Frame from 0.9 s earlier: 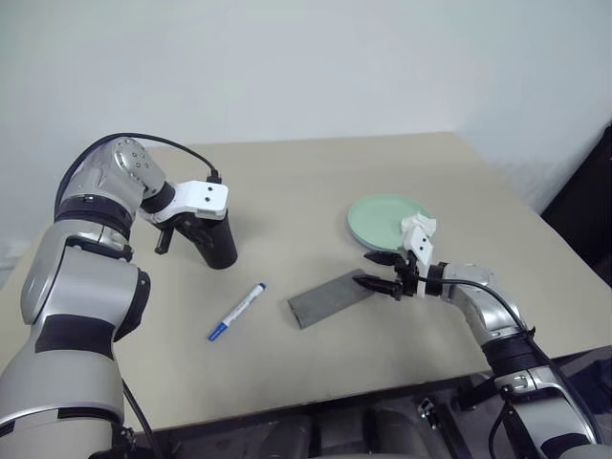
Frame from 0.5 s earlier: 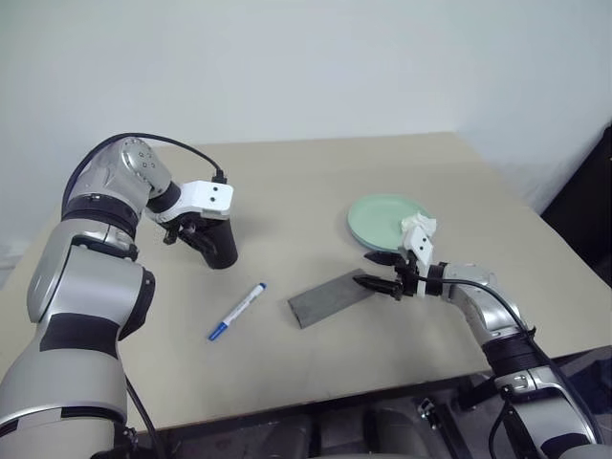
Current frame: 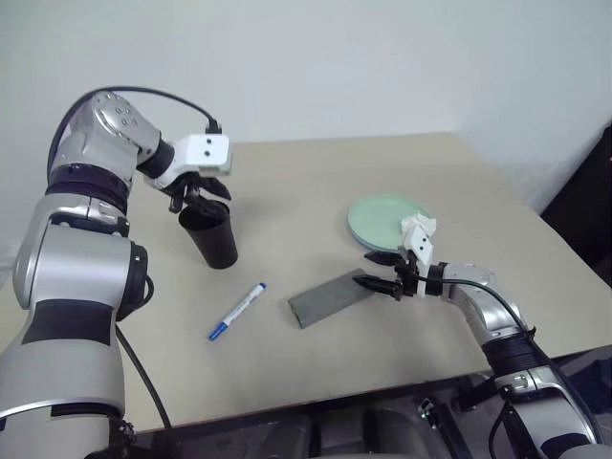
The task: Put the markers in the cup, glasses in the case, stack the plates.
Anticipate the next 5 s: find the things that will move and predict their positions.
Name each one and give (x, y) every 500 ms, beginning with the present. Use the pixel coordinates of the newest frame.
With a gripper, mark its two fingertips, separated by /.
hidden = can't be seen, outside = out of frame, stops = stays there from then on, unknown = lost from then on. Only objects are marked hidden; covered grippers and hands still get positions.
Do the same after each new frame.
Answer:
blue and white marker: (237, 312) (233, 313) (231, 313) (229, 312) (227, 310) (227, 307) (212, 215) (199, 176) (201, 180) (209, 218) (212, 231)
left gripper: (226, 216)/(231, 200) (229, 179)/(223, 154) (236, 262)/(224, 232) (240, 288)/(227, 264) (237, 297)/(229, 283) (237, 303)/(232, 297) (220, 210)/(211, 207) (205, 170)/(194, 168) (206, 171)/(196, 170) (210, 172)/(192, 169) (216, 171)/(187, 168)

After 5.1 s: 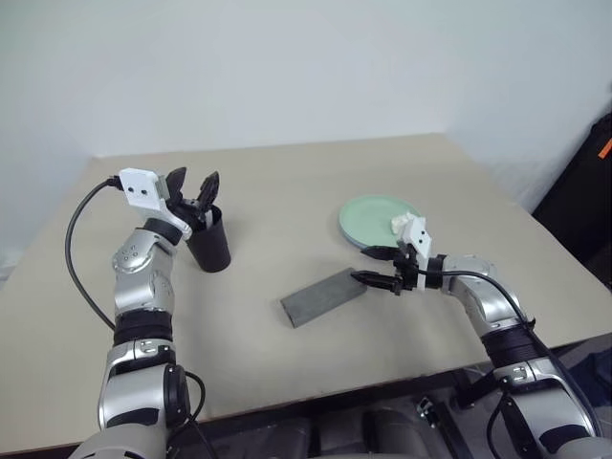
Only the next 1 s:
left gripper: (217, 171)/(185, 167) (262, 217)/(238, 199) (272, 267)/(248, 253)
right gripper: (350, 274)/(361, 251) (352, 270)/(363, 248) (391, 273)/(405, 255)

